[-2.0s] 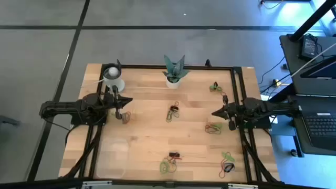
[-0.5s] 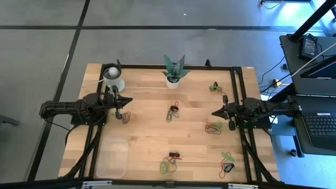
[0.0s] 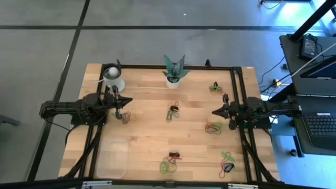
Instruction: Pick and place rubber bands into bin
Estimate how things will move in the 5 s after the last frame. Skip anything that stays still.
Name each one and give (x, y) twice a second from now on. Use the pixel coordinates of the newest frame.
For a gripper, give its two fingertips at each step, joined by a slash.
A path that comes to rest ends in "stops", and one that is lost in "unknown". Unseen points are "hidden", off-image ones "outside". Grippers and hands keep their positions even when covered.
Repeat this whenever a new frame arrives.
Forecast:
robot's right gripper: (212, 113)/(212, 113) (215, 107)/(215, 107) (199, 99)/(199, 99) (178, 99)/(179, 98) (177, 108)/(180, 103) (176, 113)/(182, 109) (177, 115)/(182, 112) (180, 116)/(180, 116) (180, 111)/(181, 110) (181, 103)/(181, 103) (176, 106)/(176, 106)

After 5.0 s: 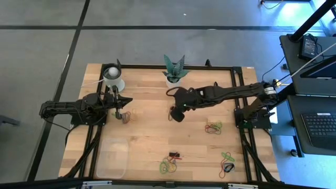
gray rubber band: hidden hidden (125, 136) (124, 142) (122, 153) (123, 157) (118, 160) stops
robot's right gripper: (176, 106)/(176, 106) (163, 104)/(163, 104) (132, 123)/(132, 123) (116, 140)/(116, 140) (117, 149)/(117, 149) (120, 153)/(121, 150) (120, 150)/(121, 142) (144, 131)/(144, 128) (161, 126)/(161, 126) (183, 112)/(183, 112) (198, 106)/(198, 106)

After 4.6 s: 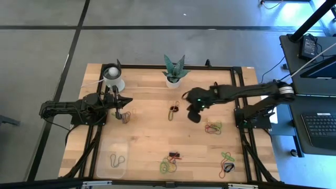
robot's left gripper: (133, 100)/(133, 100) (133, 100)/(133, 100) (133, 98)/(133, 99) (135, 98)/(135, 98) (152, 98)/(152, 98) (156, 102)/(156, 103) (152, 94)/(152, 94) (136, 96)/(137, 97) (134, 106)/(137, 109) (134, 112)/(135, 113) (136, 111)/(136, 111)
robot's right gripper: (188, 110)/(188, 110) (199, 106)/(199, 106) (202, 106)/(202, 106) (212, 103)/(212, 103) (213, 96)/(213, 95) (213, 95)/(213, 95) (212, 93)/(212, 93) stops

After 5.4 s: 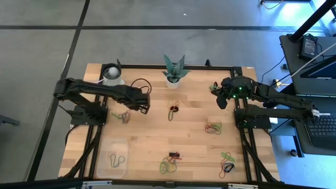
yellow rubber band: (130, 112) hidden hidden hidden hidden hidden hidden hidden (112, 159) stops
robot's left gripper: (137, 107)/(137, 107) (135, 106)/(135, 106) (133, 123)/(133, 123) (115, 143)/(115, 143) (107, 153)/(107, 153) (109, 151)/(109, 154) (107, 147)/(107, 149) (126, 137)/(126, 137) (155, 113)/(155, 113) (163, 102)/(163, 102) (156, 91)/(156, 91)
robot's right gripper: (211, 93)/(211, 92) (211, 94)/(211, 94) (208, 97)/(209, 97) (202, 95)/(203, 95) (202, 94)/(202, 94) (202, 94)/(202, 94) (201, 93)/(201, 93) (201, 93)/(201, 93) (201, 97)/(201, 97) (202, 94)/(202, 94) (207, 76)/(207, 76)

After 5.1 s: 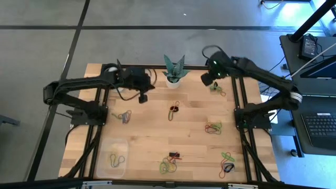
green rubber band: (215, 88) (215, 88) (215, 88) (216, 86) (217, 84) (220, 81) hidden hidden hidden hidden hidden
robot's left gripper: (155, 88)/(155, 88) (147, 79)/(147, 79) (144, 79)/(144, 79) (144, 78)/(144, 78) (148, 81)/(148, 81) (155, 86)/(155, 86) (156, 94)/(156, 94) (157, 99)/(157, 99) (155, 90)/(155, 90) (154, 86)/(154, 86) (154, 85)/(154, 85)
robot's right gripper: (209, 74)/(209, 74) (214, 77)/(217, 76) (214, 82)/(218, 81) (213, 86)/(216, 85) (217, 77)/(217, 77) (223, 75)/(223, 75) (220, 82)/(220, 82) (218, 84)/(218, 84) (214, 85)/(214, 85) (215, 82)/(216, 82) (218, 86)/(218, 86)

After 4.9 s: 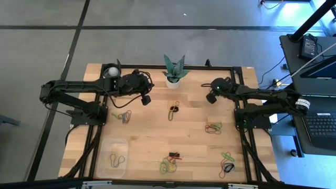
green rubber band: hidden hidden (211, 98) (201, 102) (188, 106) (174, 107) (172, 106) (173, 105) (167, 109) (154, 119) (140, 129)
black binder clip: hidden hidden hidden hidden (187, 105) (174, 107) (172, 105) (173, 104) (173, 103) hidden hidden
robot's left gripper: (154, 85)/(154, 85) (154, 85)/(154, 85) (162, 81)/(163, 82) (173, 96)/(174, 101) (176, 105)/(177, 109) (174, 101)/(174, 106) (174, 103)/(173, 106) (174, 103)/(174, 103) (173, 103)/(173, 103) (166, 102)/(166, 102) (133, 125)/(133, 125)
robot's right gripper: (214, 87)/(214, 87) (220, 82)/(220, 81) (211, 75)/(211, 75) (203, 92)/(203, 92) (185, 103)/(185, 103) (170, 104)/(170, 103) (169, 101)/(169, 101) (169, 98)/(169, 98) (170, 98)/(171, 95) (183, 99)/(184, 94) (190, 96)/(191, 93)

